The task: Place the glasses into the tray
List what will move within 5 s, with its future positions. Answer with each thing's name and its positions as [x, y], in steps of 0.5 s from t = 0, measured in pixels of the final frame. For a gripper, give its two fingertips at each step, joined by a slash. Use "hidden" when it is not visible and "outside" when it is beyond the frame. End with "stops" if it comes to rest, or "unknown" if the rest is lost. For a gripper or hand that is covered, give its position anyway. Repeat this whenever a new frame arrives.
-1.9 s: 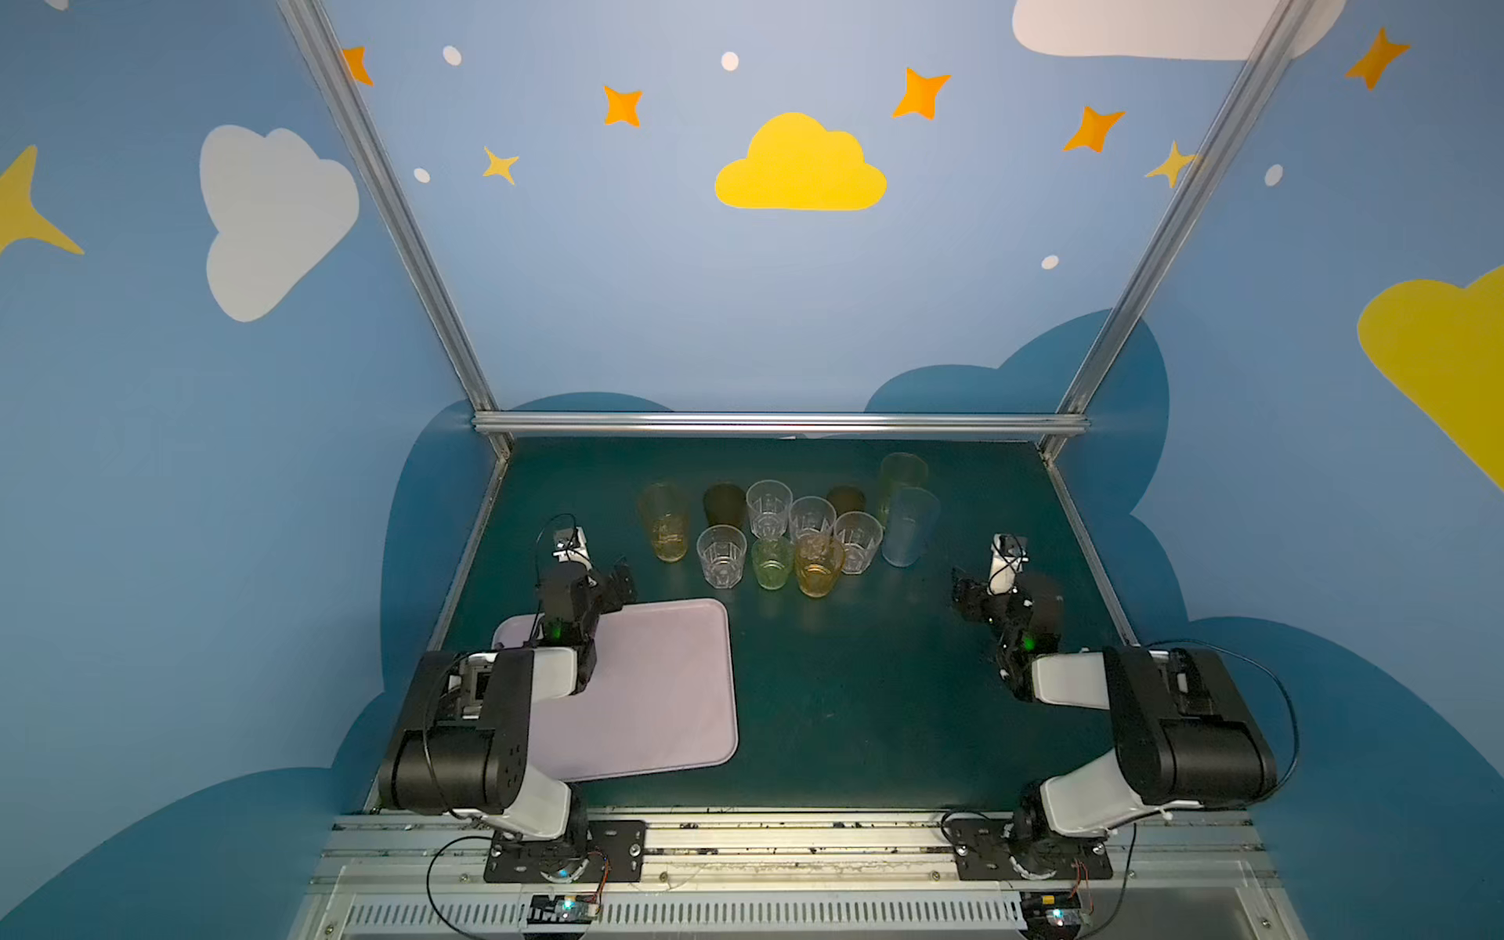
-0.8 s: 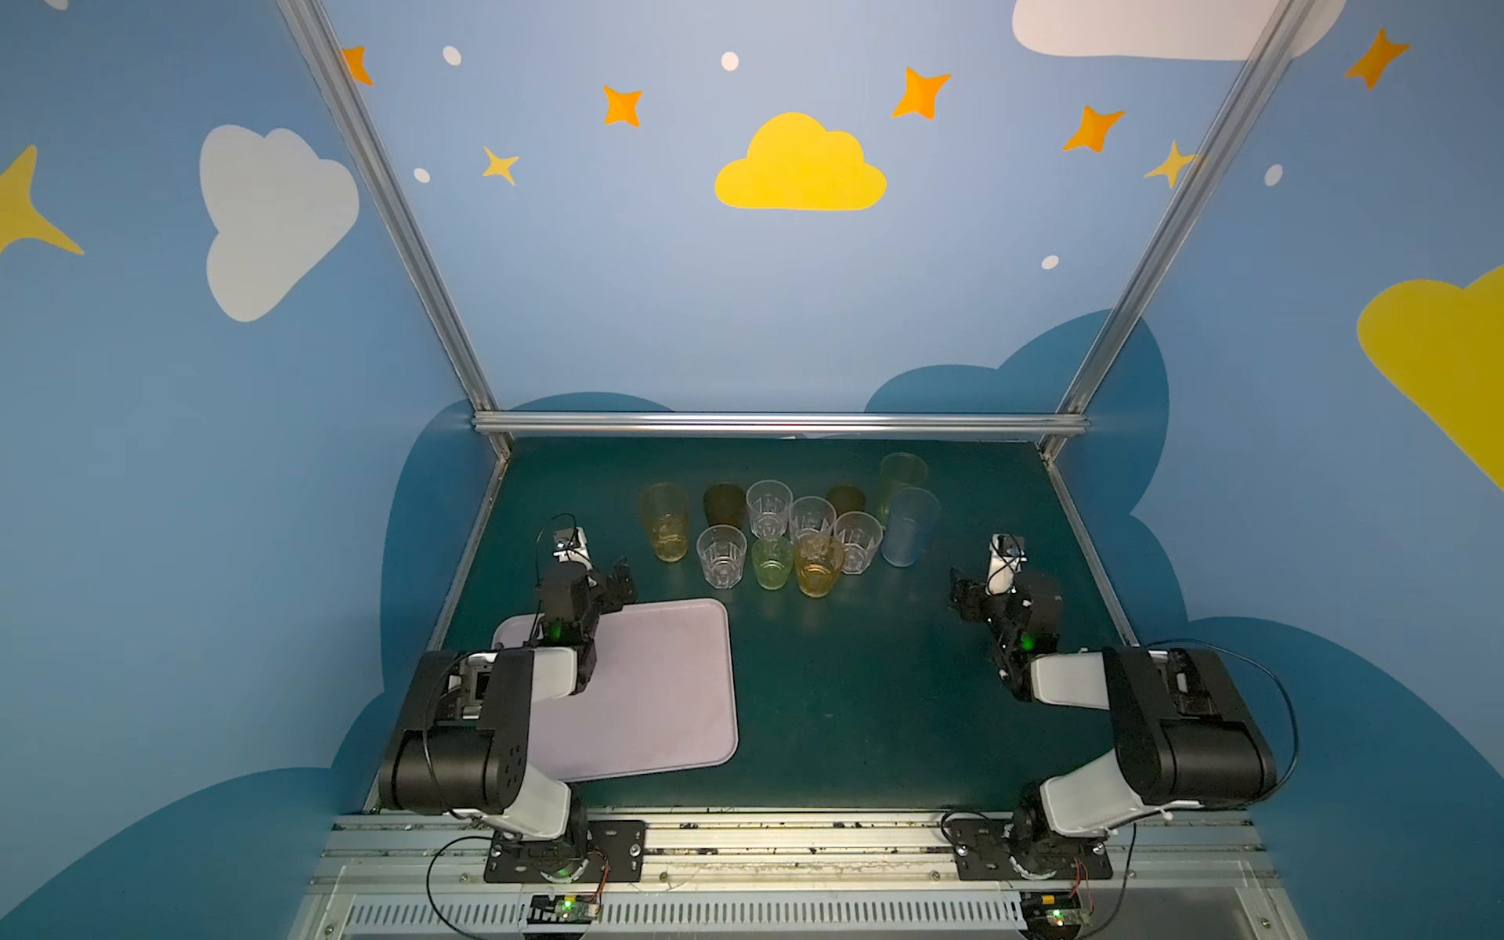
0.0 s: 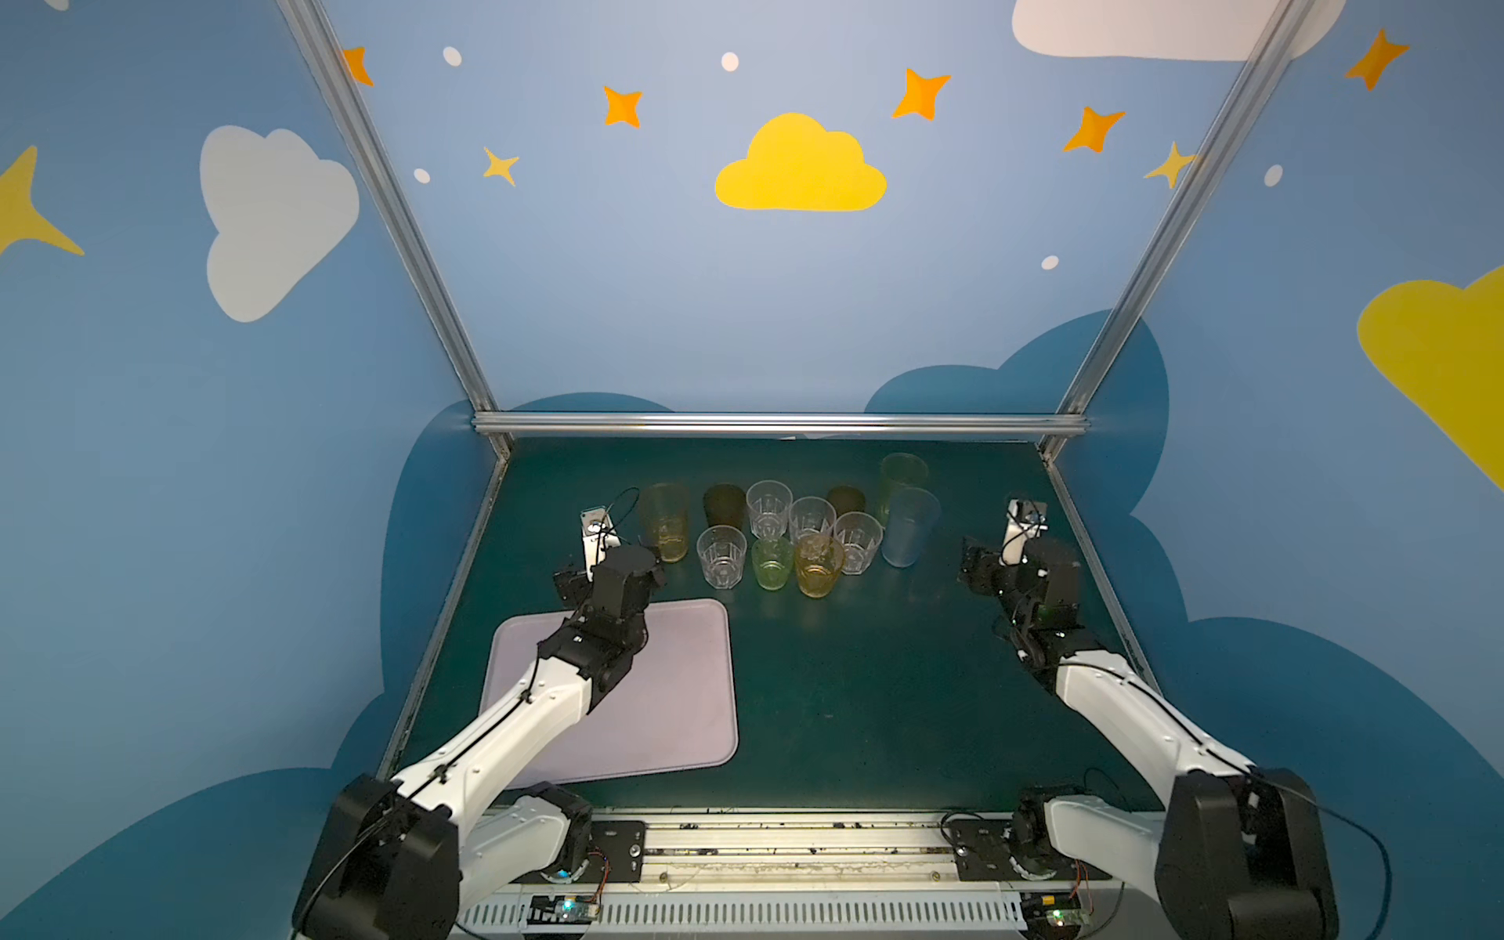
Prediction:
lilac tray: [609, 689] [609, 689] [609, 689] [609, 689] [626, 689] [654, 688] [681, 686] stops
robot's left gripper: [575, 557]/[639, 542] [648, 622]/[712, 620] [699, 662]/[745, 656] [716, 677]/[736, 674] [732, 676]/[747, 675] [772, 675]/[786, 674] [787, 680]/[819, 678] [707, 662]/[766, 649] [619, 676]/[672, 650] [608, 687]/[665, 664] [617, 685]/[676, 667]
robot's right gripper: [964, 539]/[1016, 545] [942, 568]/[984, 586] [910, 611]/[949, 628] [913, 642]/[951, 661] [921, 655]/[961, 675] [925, 662]/[966, 683] [925, 673]/[967, 695] [894, 677]/[933, 696] [824, 673]/[854, 680] [788, 666]/[804, 667] [796, 669]/[803, 670]

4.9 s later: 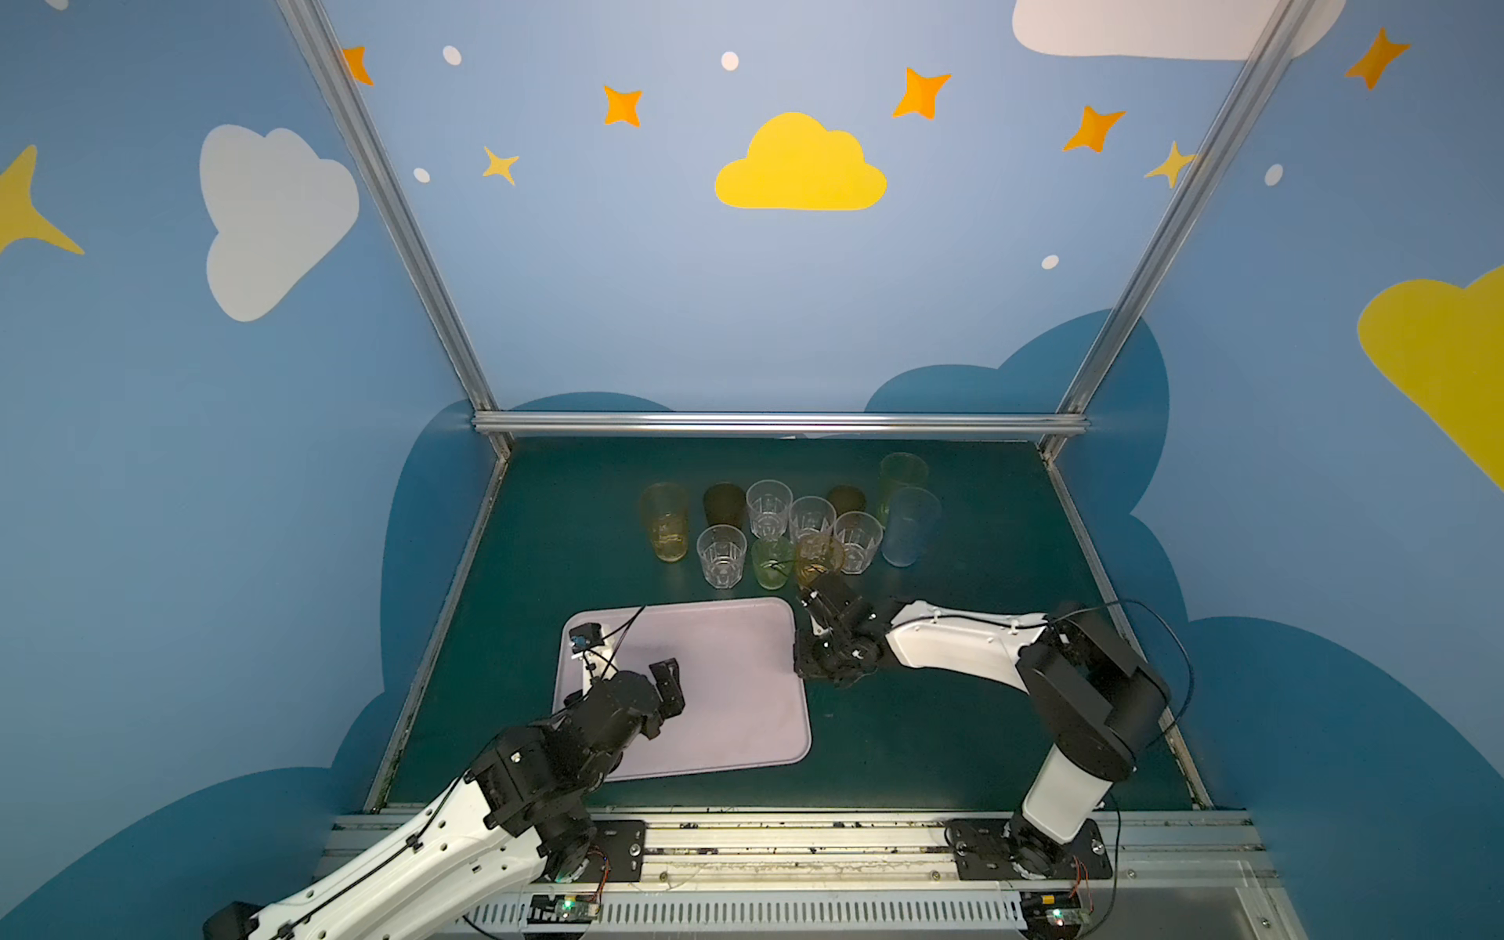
lilac tray: [681, 686] [687, 686] [722, 681] [759, 679] stops
robot's left gripper: [616, 686]/[675, 667] [616, 684]/[675, 664] [616, 682]/[675, 663] [618, 681]/[677, 662] [621, 678]/[681, 659] [623, 650]/[683, 627] [648, 605]/[706, 586] [665, 585]/[709, 572] [688, 560]/[709, 554] stops
robot's right gripper: [794, 670]/[803, 670] [802, 670]/[806, 670] [838, 673]/[842, 674] [881, 679]/[885, 680] [884, 676]/[907, 681] [876, 649]/[919, 658] [880, 668]/[919, 675] [882, 672]/[919, 678] stops

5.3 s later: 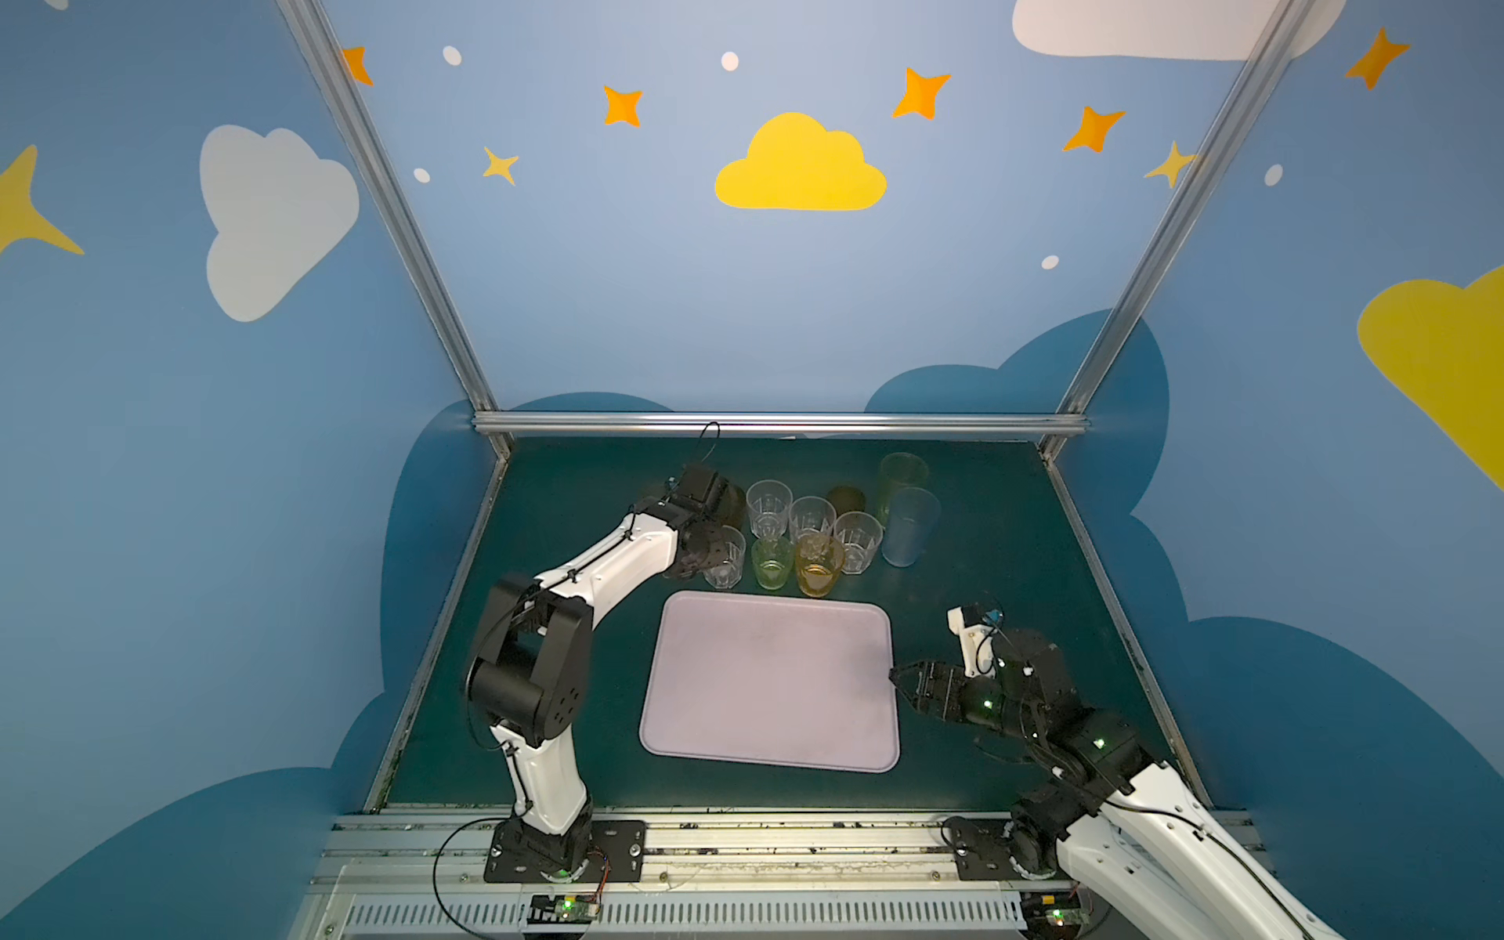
clear glass: [721, 557] [724, 559] [722, 561] [716, 560] [705, 576] [689, 611] [682, 647] [675, 683] [670, 698] stops
robot's left gripper: [695, 558]/[704, 556] [697, 557]/[700, 556] [697, 557]/[698, 557] [691, 549]/[692, 549] [677, 567]/[678, 567] [652, 618]/[653, 618] [630, 685]/[631, 684] [637, 704]/[638, 704] [608, 705]/[672, 683] [627, 665]/[691, 649] [647, 659]/[708, 648]
robot's right gripper: [891, 675]/[929, 681] [893, 676]/[930, 681] [894, 677]/[931, 683] [892, 677]/[929, 684] [887, 672]/[922, 679] [881, 668]/[913, 675] [876, 663]/[907, 671] [877, 663]/[907, 671] [877, 664]/[908, 673] [885, 632]/[918, 645] [881, 614]/[917, 629]

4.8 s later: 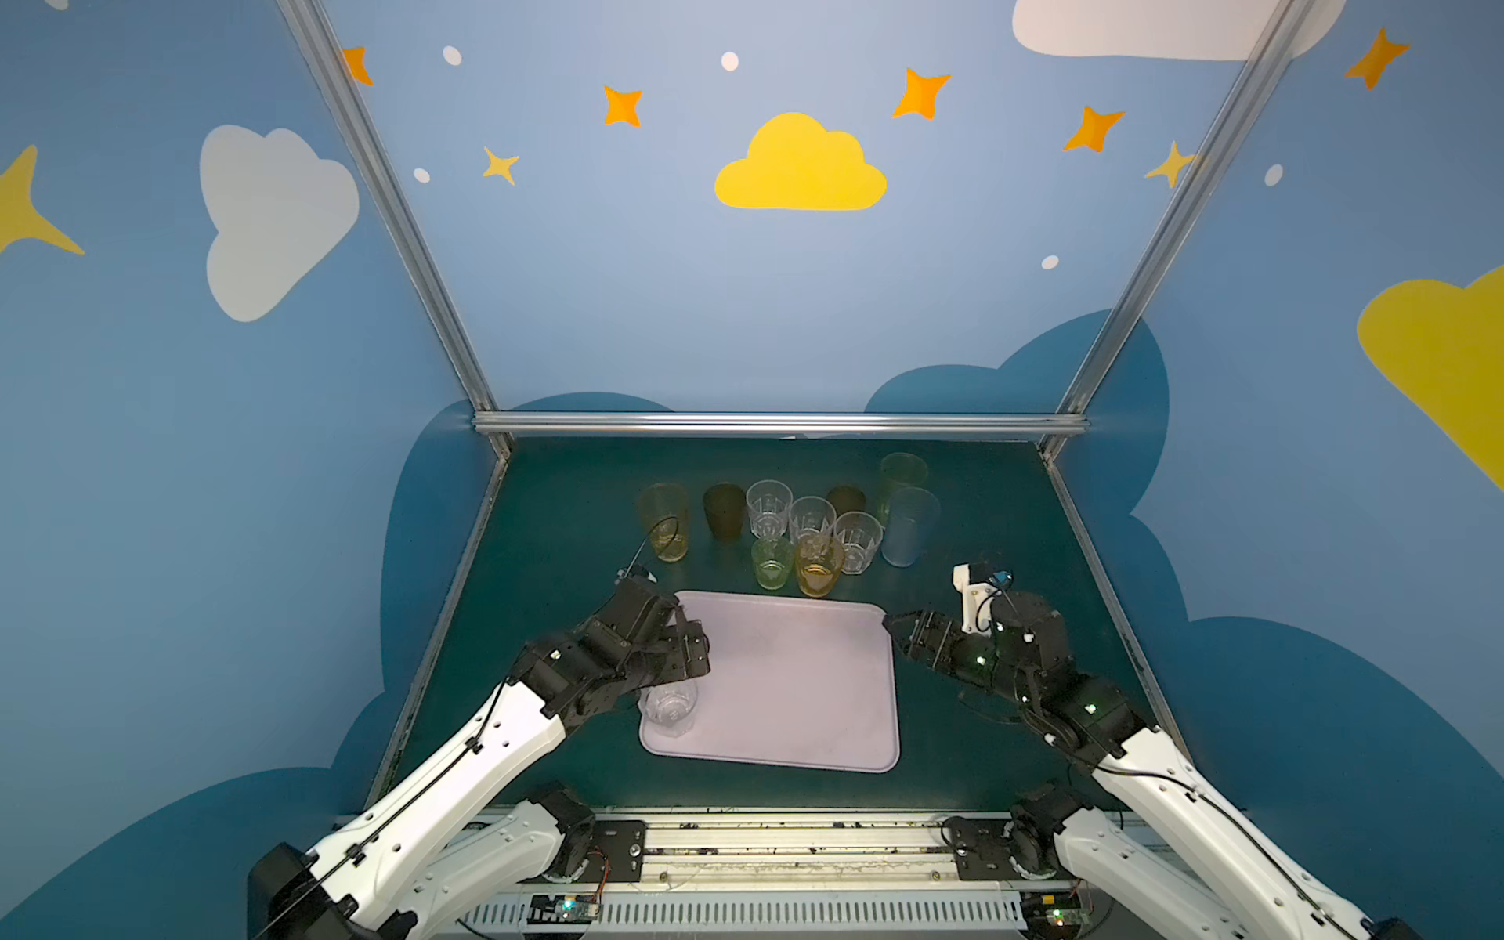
robot's left gripper: [644, 657]/[706, 645] [656, 652]/[716, 644] [672, 634]/[730, 626] stops
robot's right gripper: [885, 621]/[920, 635] [871, 585]/[907, 601] [837, 546]/[878, 563] [809, 527]/[850, 539] [832, 548]/[860, 555] [834, 561]/[852, 566] [834, 567]/[844, 570] [838, 568]/[842, 570] [839, 569]/[841, 570] stops

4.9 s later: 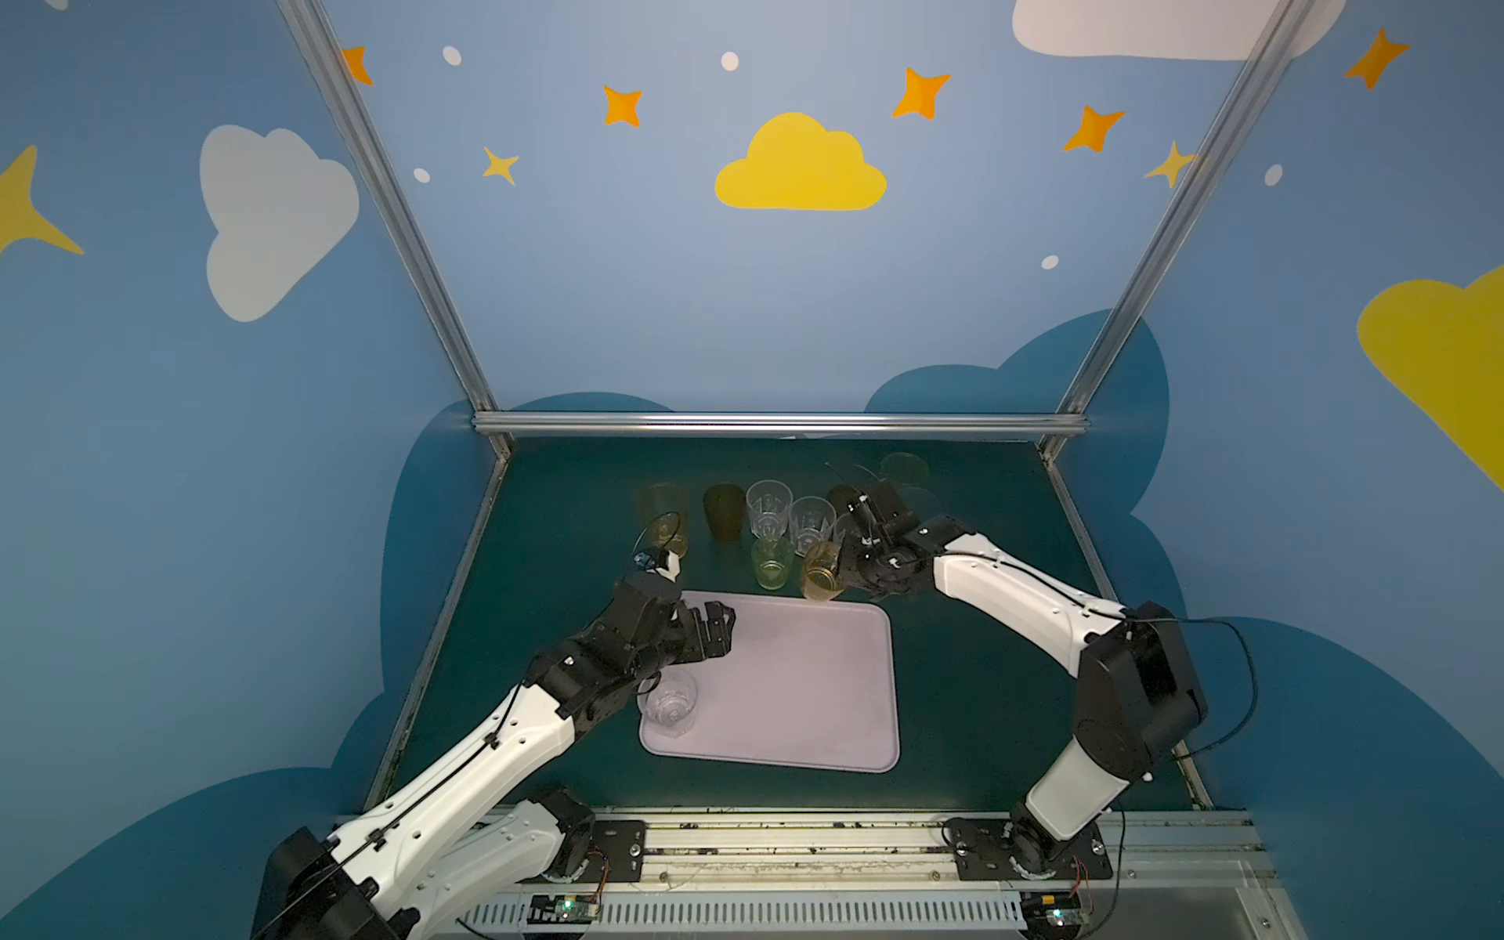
short amber glass: [823, 571] [800, 597] [757, 623] [712, 632] [699, 636] [692, 638] stops
robot's left gripper: [675, 623]/[732, 616] [663, 633]/[721, 625] [631, 656]/[690, 643] [616, 665]/[676, 650] [611, 666]/[672, 651] [609, 665]/[670, 650] [607, 665]/[668, 649] [606, 665]/[667, 649] [608, 666]/[669, 651] [633, 648]/[693, 635] [672, 608]/[731, 596]
robot's right gripper: [850, 572]/[851, 572] [826, 598]/[828, 598] [780, 622]/[781, 622] [733, 629]/[735, 629] [717, 631]/[718, 630] [713, 633]/[714, 633] [711, 636]/[712, 636] [699, 640]/[719, 637] [701, 619]/[749, 612] [767, 601]/[817, 600] [850, 600]/[896, 603]

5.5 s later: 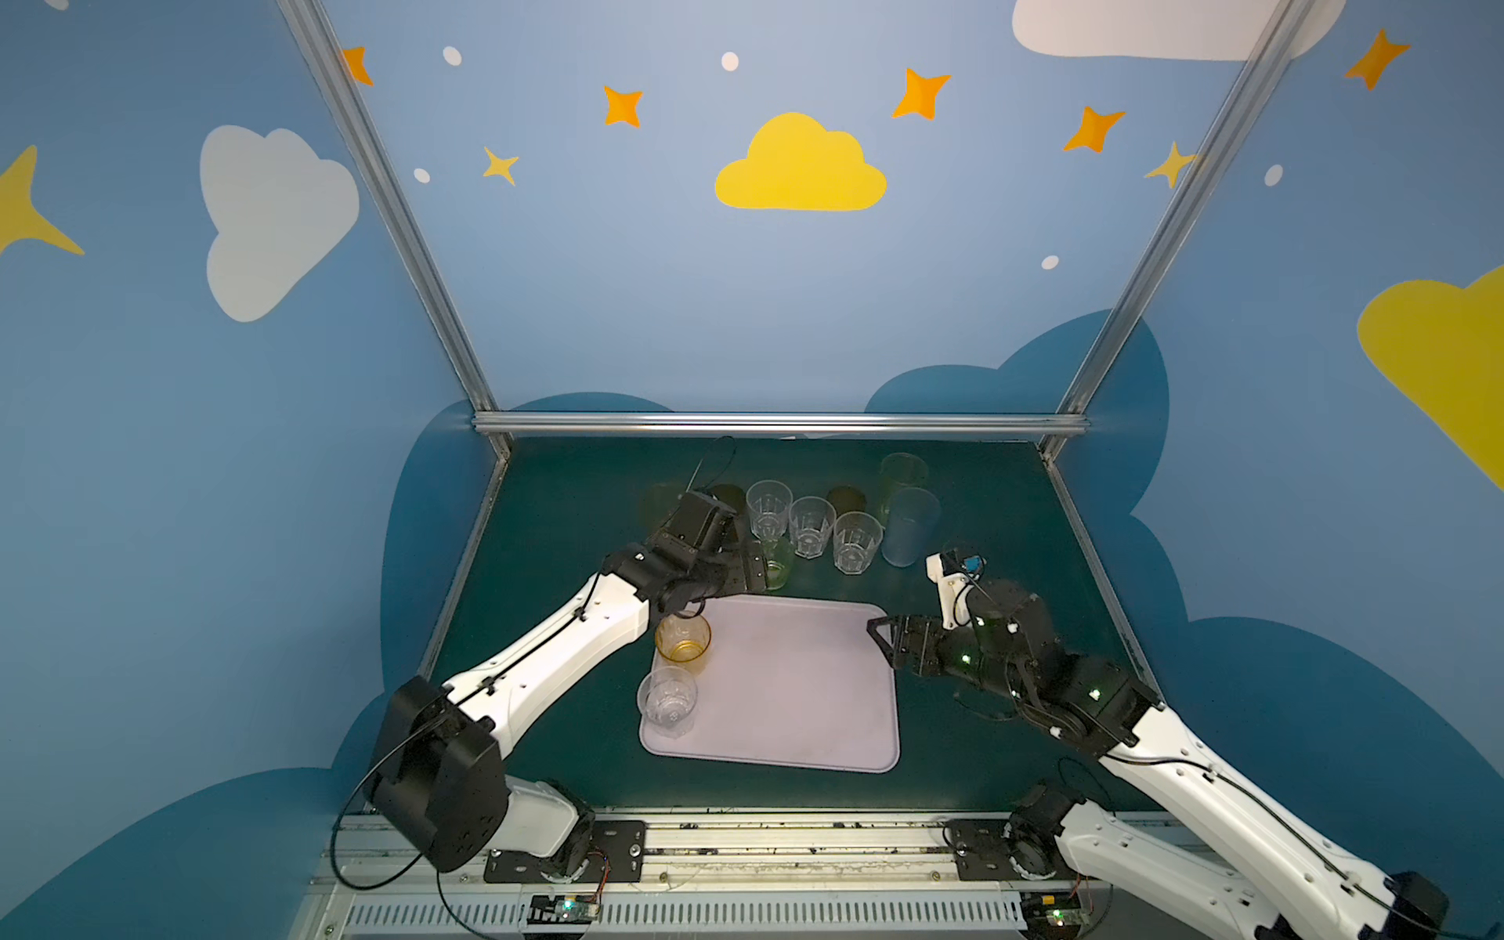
short green glass: [771, 562] [771, 562] [771, 562] [771, 562] [771, 562] [770, 563] [771, 564] [773, 566] [766, 575] [759, 584] [754, 590]
robot's left gripper: [706, 574]/[764, 565] [732, 568]/[772, 563] [739, 567]/[764, 564] [742, 556]/[761, 554] [741, 555]/[756, 555] [749, 553]/[750, 553] [750, 552]/[751, 552] [751, 553]/[752, 553] [734, 561]/[735, 561] [727, 572]/[729, 572] [718, 603]/[719, 603]
robot's right gripper: [870, 625]/[914, 626] [868, 630]/[909, 631] [867, 630]/[908, 633] [867, 633]/[909, 637] [869, 636]/[910, 640] [870, 633]/[913, 640] [891, 622]/[939, 634] [897, 617]/[948, 631] [890, 614]/[939, 628] [892, 614]/[944, 627] [900, 614]/[952, 629]

